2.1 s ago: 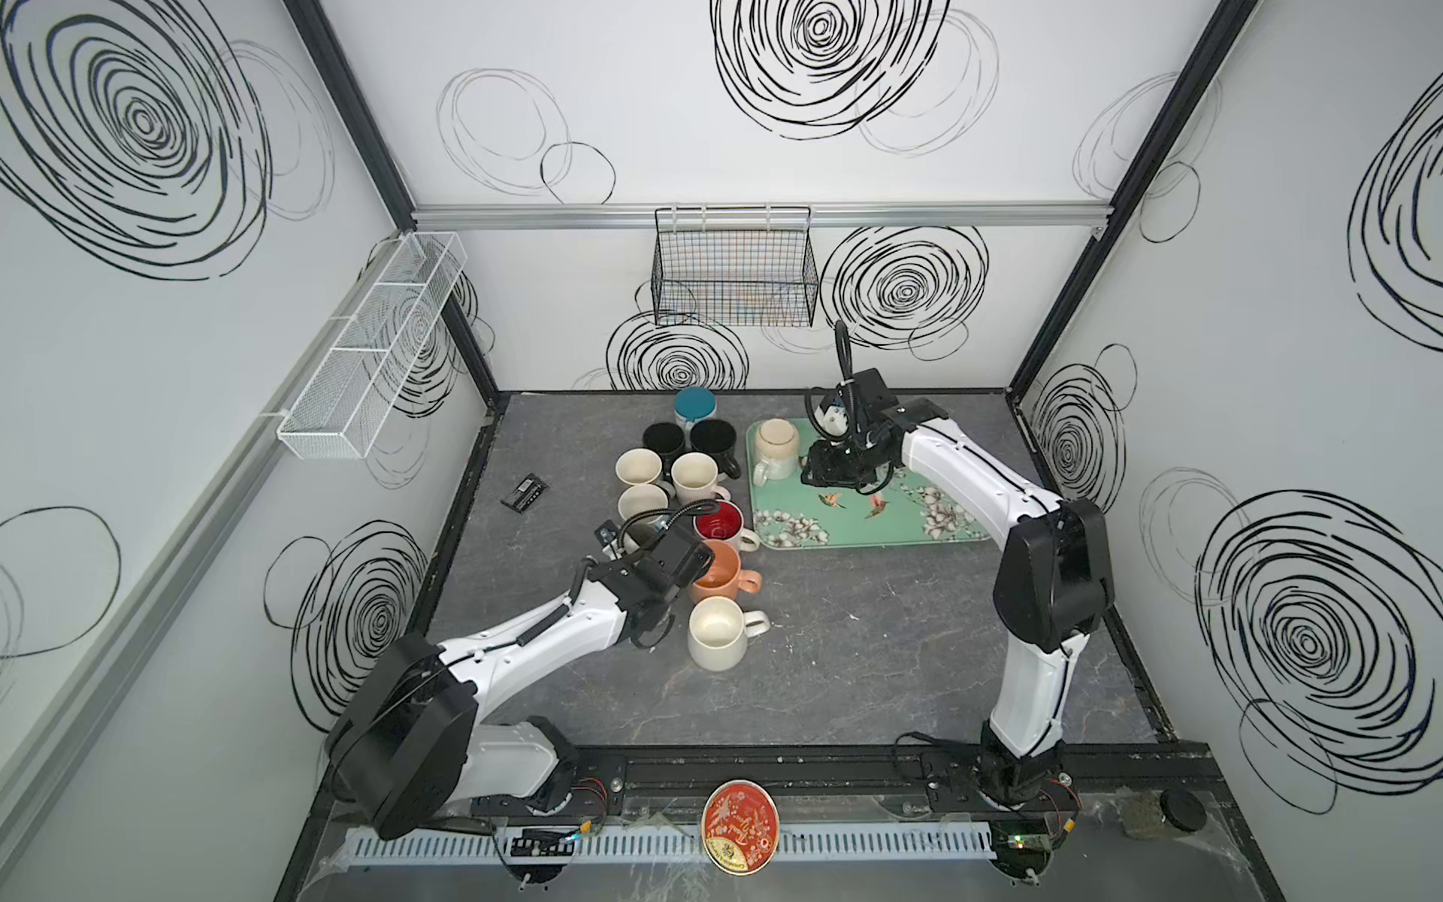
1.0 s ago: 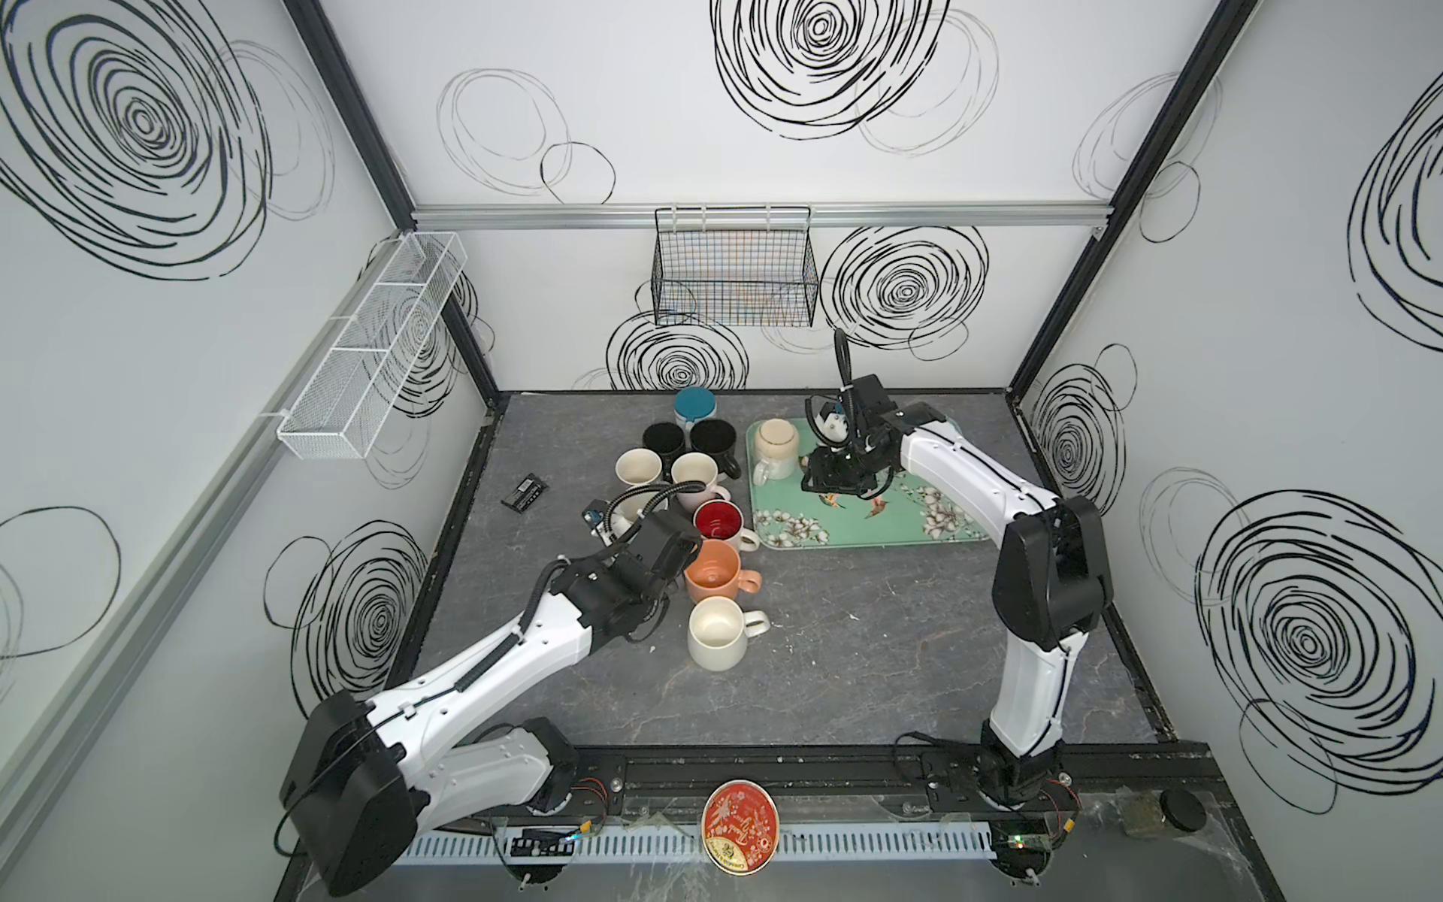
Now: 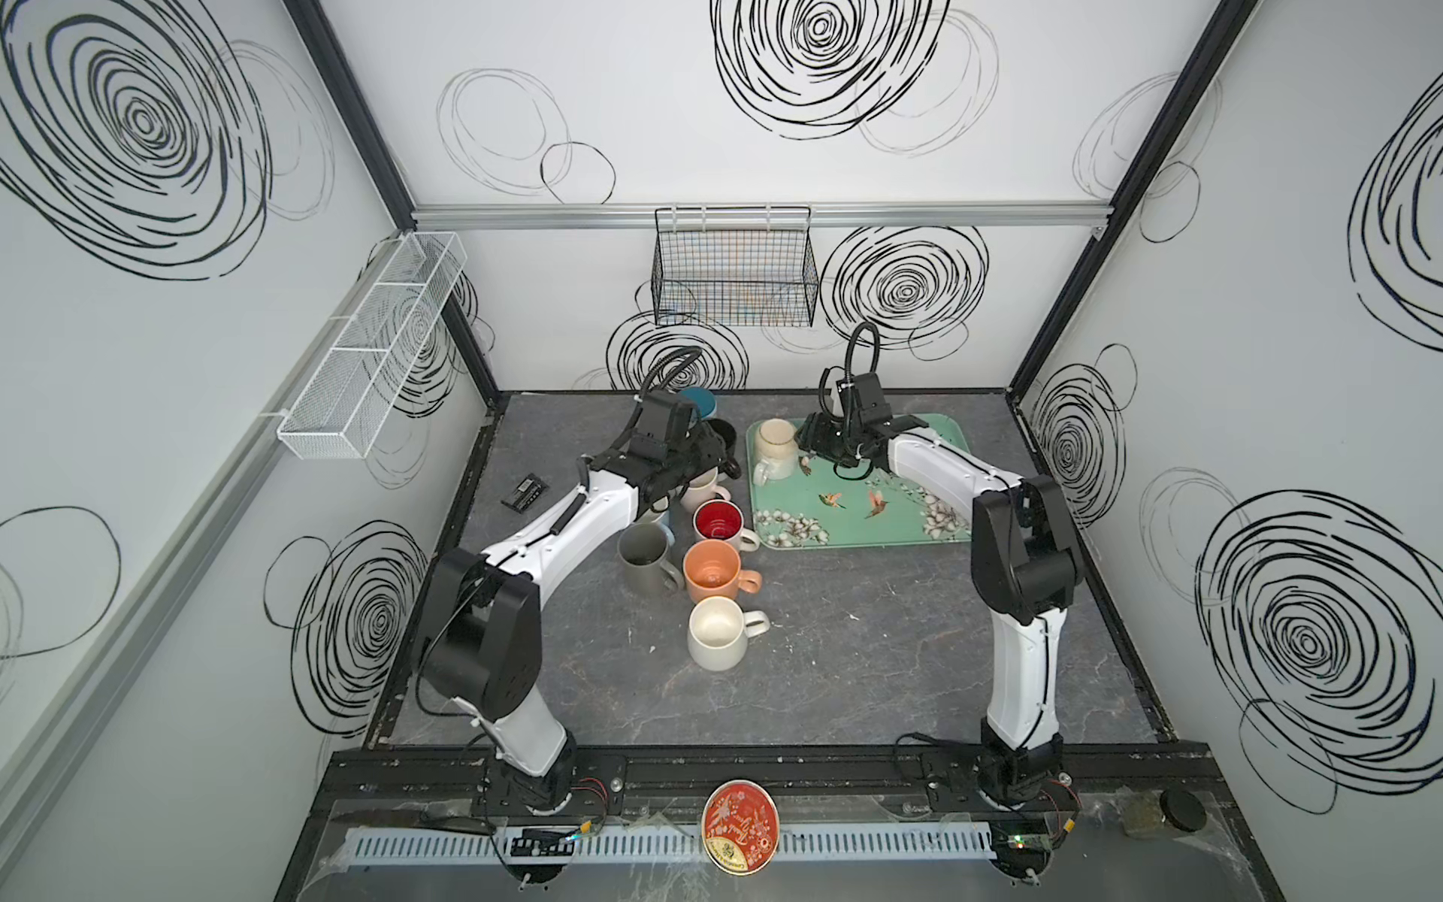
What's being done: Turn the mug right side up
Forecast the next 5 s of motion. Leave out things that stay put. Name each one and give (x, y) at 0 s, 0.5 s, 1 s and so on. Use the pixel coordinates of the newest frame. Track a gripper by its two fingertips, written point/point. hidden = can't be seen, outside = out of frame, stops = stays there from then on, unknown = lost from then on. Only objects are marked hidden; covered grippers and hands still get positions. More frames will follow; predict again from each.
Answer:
cream and beige mug: (776, 449) (776, 449) (779, 450) (782, 451) (821, 461) (841, 465) (838, 463) (837, 459) (846, 454) (862, 441) (846, 394)
robot's left gripper: (700, 456)/(721, 444) (746, 431)/(766, 419) (752, 421)/(774, 408) (763, 431)/(784, 420) (806, 449)/(828, 439) (791, 455)/(813, 443) (760, 473)/(781, 459) (755, 470)/(776, 456) (755, 467)/(776, 454) (761, 456)/(782, 443) (759, 433)/(778, 418)
robot's right gripper: (795, 437)/(819, 447) (814, 444)/(834, 456) (841, 437)/(860, 451) (862, 443)/(881, 458) (867, 457)/(887, 471) (834, 473)/(861, 478) (834, 489)/(860, 490) (838, 480)/(853, 479) (843, 481)/(850, 480) (862, 466)/(868, 469) (842, 411)/(846, 415)

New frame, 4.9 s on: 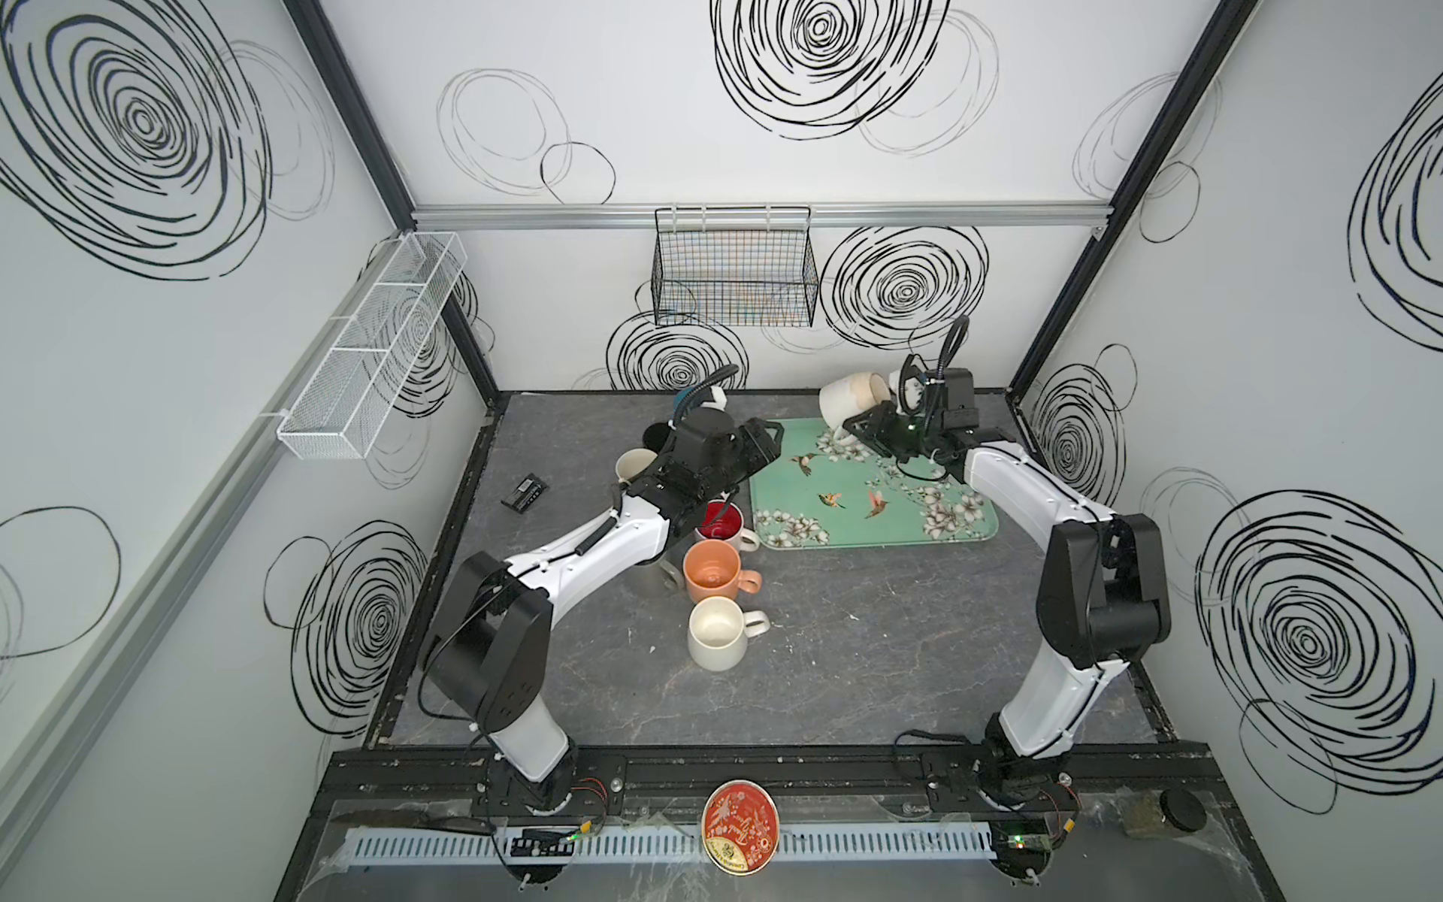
cream and beige mug: (855, 401) (814, 365) (789, 361) (780, 347) (774, 350) (757, 366) (732, 391) (688, 409) (572, 494) (561, 577) (604, 613)
robot's left gripper: (760, 442)/(780, 427) (759, 420)/(775, 403) (763, 420)/(776, 405) (764, 407)/(777, 392) (772, 393)/(776, 388) (768, 398)/(772, 393) (740, 422)/(744, 416) (700, 441)/(704, 435) (586, 526)/(591, 518) (569, 605)/(575, 596) (613, 643)/(622, 635)
robot's right gripper: (847, 425)/(852, 428) (811, 395)/(813, 397) (789, 394)/(791, 396) (779, 384)/(781, 386) (771, 386)/(772, 388) (768, 389)/(771, 394) (783, 381)/(787, 385) (786, 379)/(789, 383) (765, 394)/(776, 394) (785, 457)/(804, 454) (804, 487)/(825, 483)

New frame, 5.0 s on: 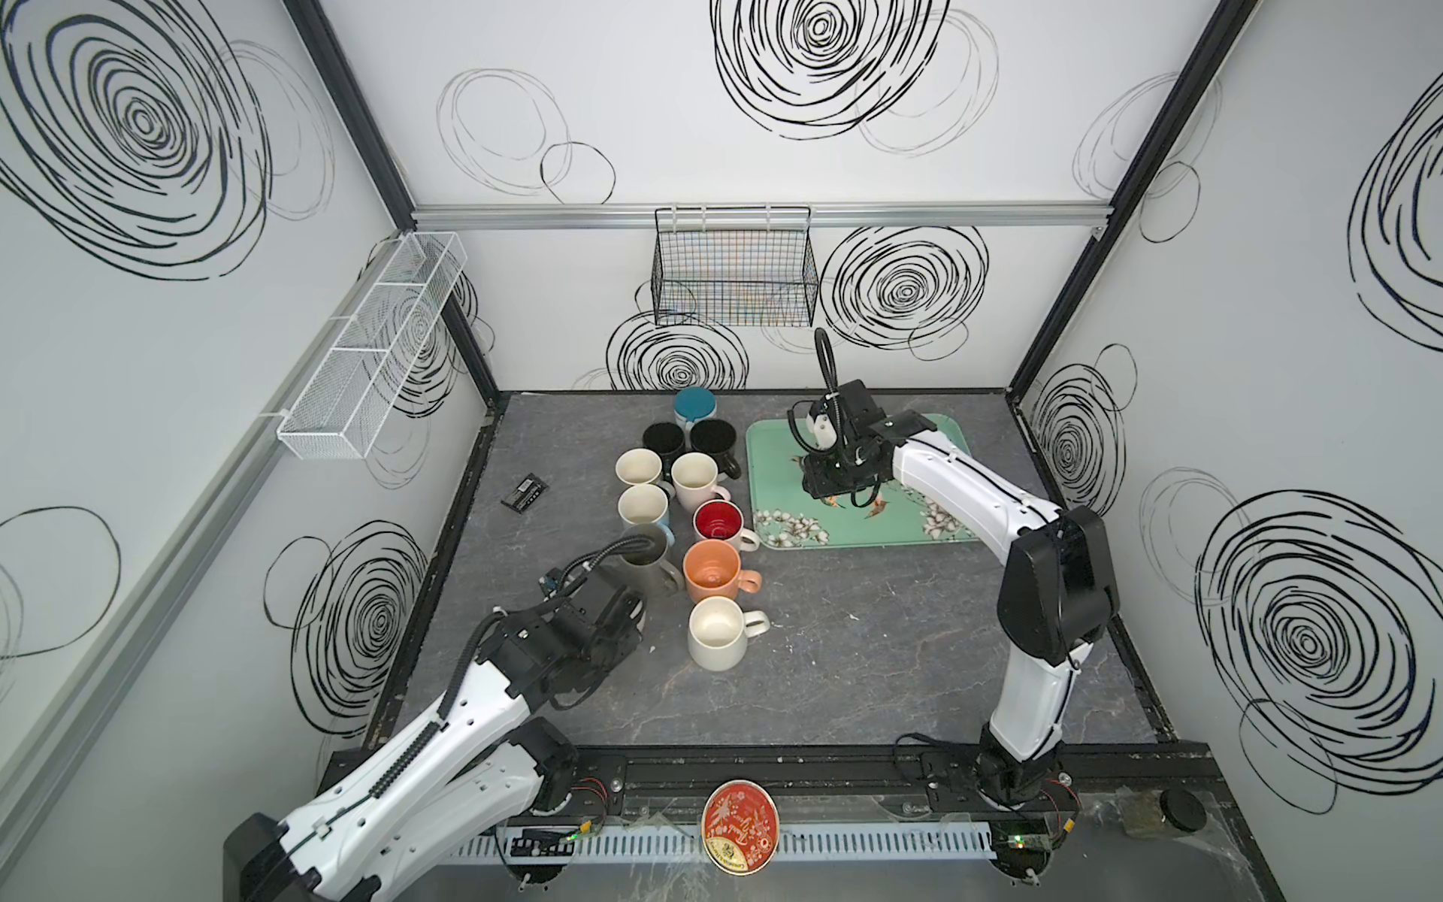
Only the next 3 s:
cream and beige mug: (604, 613) (634, 607) stops
robot's left gripper: (613, 642)/(621, 635) (646, 639)/(653, 631) (654, 626)/(670, 609) (601, 572)/(626, 549) (529, 522)/(582, 494) (504, 546)/(560, 526) (511, 552)/(564, 531)
robot's right gripper: (804, 487)/(825, 483) (807, 487)/(828, 483) (827, 487)/(851, 483) (879, 451)/(909, 451) (933, 449)/(983, 462) (949, 518)/(1002, 535) (952, 516)/(1007, 529)

